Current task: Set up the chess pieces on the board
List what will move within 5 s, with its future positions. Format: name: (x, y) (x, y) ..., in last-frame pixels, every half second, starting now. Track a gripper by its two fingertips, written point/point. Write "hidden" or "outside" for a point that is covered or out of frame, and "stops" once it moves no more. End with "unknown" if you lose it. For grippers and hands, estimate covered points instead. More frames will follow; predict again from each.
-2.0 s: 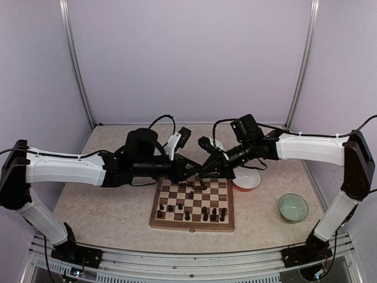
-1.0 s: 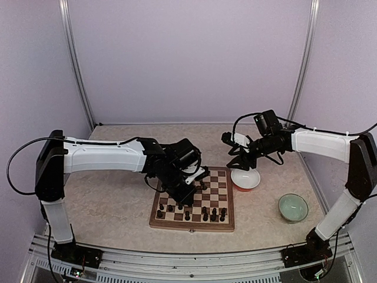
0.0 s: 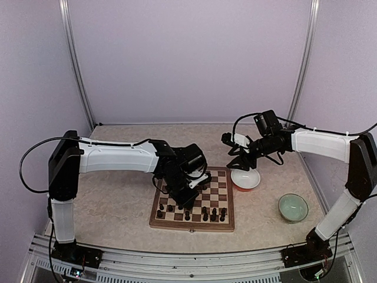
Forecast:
dark pawn: hidden hidden hidden hidden (191, 195) (194, 183) (197, 166) (207, 163) (209, 165) (209, 166) (207, 172)
robot's left gripper: (189, 206)/(191, 208) (188, 207)/(192, 210) (188, 201)/(193, 205) (187, 191)/(195, 194) (189, 193)/(197, 196) (188, 195)/(192, 197) (187, 180)/(190, 182) (207, 165)/(210, 167) (208, 166)/(211, 169) (207, 167)/(209, 170) (187, 152)/(202, 169)
robot's right gripper: (228, 166)/(230, 154) (228, 167)/(230, 155) (228, 167)/(230, 155) (228, 167)/(230, 155) (228, 167)/(230, 155) (228, 167)/(230, 155) (228, 146)/(232, 137) (215, 147)/(214, 141) (210, 162)/(209, 157) (209, 164)/(208, 163) (209, 164)/(209, 162)

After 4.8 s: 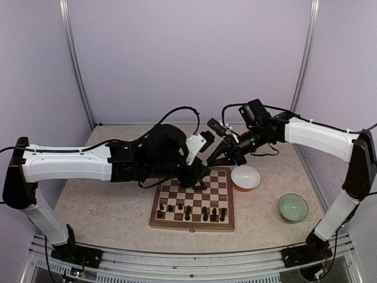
dark pawn: (209, 166) (203, 185) (199, 202) (198, 208) stops
robot's left gripper: (201, 163)/(210, 172) (139, 97)/(166, 105) (134, 114)/(157, 118) (136, 115)/(159, 120) (137, 117)/(160, 122) (137, 117)/(161, 123) (141, 118)/(162, 121) (151, 164)/(164, 164) (153, 167)/(166, 166) (157, 170)/(169, 169) (157, 177)/(168, 175)
robot's right gripper: (209, 164)/(208, 163) (203, 176)/(203, 174) (198, 203)/(198, 201) (197, 206)/(196, 204) (195, 210)/(194, 206) (196, 211)/(195, 206) (193, 195)/(192, 187) (193, 177)/(193, 169) (191, 185)/(191, 178) (190, 186)/(191, 183) (190, 189)/(190, 183)

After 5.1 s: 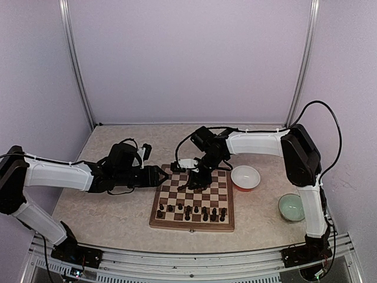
dark king: (184, 187) (183, 186) (179, 177) (176, 172) (187, 171) (200, 170) (200, 207) (198, 212) (197, 215) stops
robot's left gripper: (156, 178)/(168, 176) (154, 177)/(165, 176) (154, 175)/(164, 172) (168, 171)/(175, 169) (174, 170)/(176, 170) (193, 165)/(196, 166) (199, 202)/(201, 205) (199, 206)/(202, 209) (198, 210)/(200, 213) (197, 211)/(199, 214) (194, 211)/(199, 217)
robot's right gripper: (190, 189)/(190, 183) (186, 187)/(186, 183) (184, 180)/(184, 177) (182, 175)/(181, 172) (184, 175)/(183, 171) (224, 150)/(226, 141) (226, 152)/(228, 143) stops

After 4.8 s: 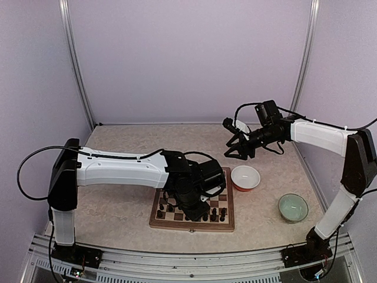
robot's left gripper: (194, 212)/(198, 216) (196, 206)/(203, 214) (178, 164)/(186, 168) (185, 186)/(193, 190) (195, 186)/(200, 188) (194, 187)/(200, 190) (191, 186)/(197, 189) (196, 189)/(201, 191) (197, 189)/(199, 191) (193, 190)/(195, 192) (194, 194)/(195, 195)
robot's right gripper: (226, 155)/(228, 145) (226, 155)/(228, 145) (221, 166)/(222, 158) (210, 189)/(210, 183) (208, 191)/(208, 185) (208, 191)/(208, 185) (207, 191)/(207, 185) (210, 187)/(210, 181) (210, 185)/(210, 178) (207, 183)/(208, 178) (203, 186)/(204, 182)

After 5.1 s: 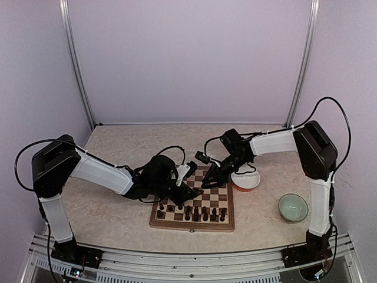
dark knight: (199, 192) (199, 191) (192, 180) (189, 178) hidden hidden (188, 173) (189, 171) (191, 171) (181, 178) (168, 201)
dark bishop: (196, 190) (197, 190) (189, 185) hidden hidden hidden hidden hidden hidden (171, 168) hidden
robot's left gripper: (194, 194)/(195, 195) (193, 190)/(194, 191) (190, 180)/(191, 181) (185, 179)/(186, 179) (189, 179)/(190, 179) (185, 177)/(191, 178) (184, 166)/(188, 166) (185, 168)/(189, 168) (188, 172)/(190, 172) (180, 159)/(182, 160) (163, 200)/(166, 201)
robot's right gripper: (202, 187)/(204, 183) (200, 188)/(201, 183) (203, 186)/(204, 179) (201, 177)/(199, 167) (193, 187)/(191, 177) (194, 183)/(193, 179) (191, 181)/(191, 178) (191, 180)/(191, 176) (192, 178)/(192, 174) (212, 161)/(213, 150) (217, 158)/(218, 148)

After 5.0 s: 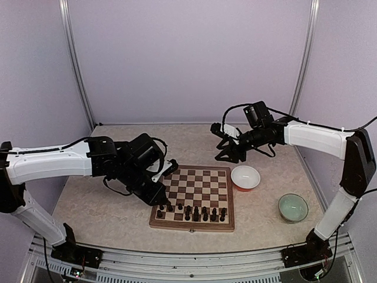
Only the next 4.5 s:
dark knight: (167, 203) (170, 212) (168, 214) stops
robot's left gripper: (163, 202)/(166, 203) (170, 210)/(172, 212) (166, 212)/(169, 214) (166, 213)/(169, 216) (167, 212)/(171, 216) (168, 177)/(177, 185) (159, 158)/(168, 166) (164, 164)/(171, 171) (166, 169)/(170, 173) (168, 171)/(170, 173)

